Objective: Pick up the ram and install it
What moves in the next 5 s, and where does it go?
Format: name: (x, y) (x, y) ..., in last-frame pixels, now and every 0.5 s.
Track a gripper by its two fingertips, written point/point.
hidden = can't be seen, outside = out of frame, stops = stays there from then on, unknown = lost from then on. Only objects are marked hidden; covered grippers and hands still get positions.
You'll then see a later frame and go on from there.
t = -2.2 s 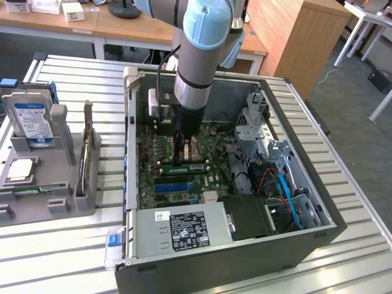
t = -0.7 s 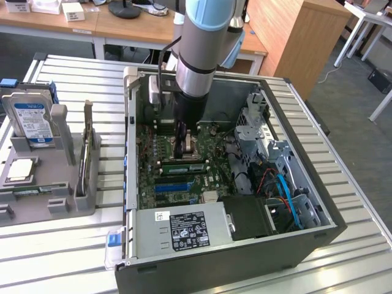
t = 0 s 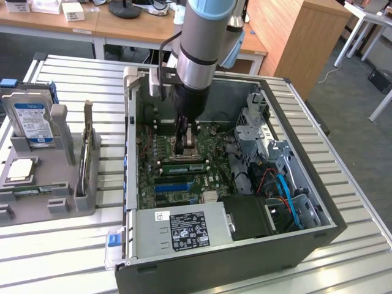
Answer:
black robot gripper: (179, 154)/(179, 153) (179, 154)/(179, 152) (181, 154)/(182, 152) (187, 154)/(188, 152) (190, 154)/(191, 152) (193, 154)/(193, 152) stops

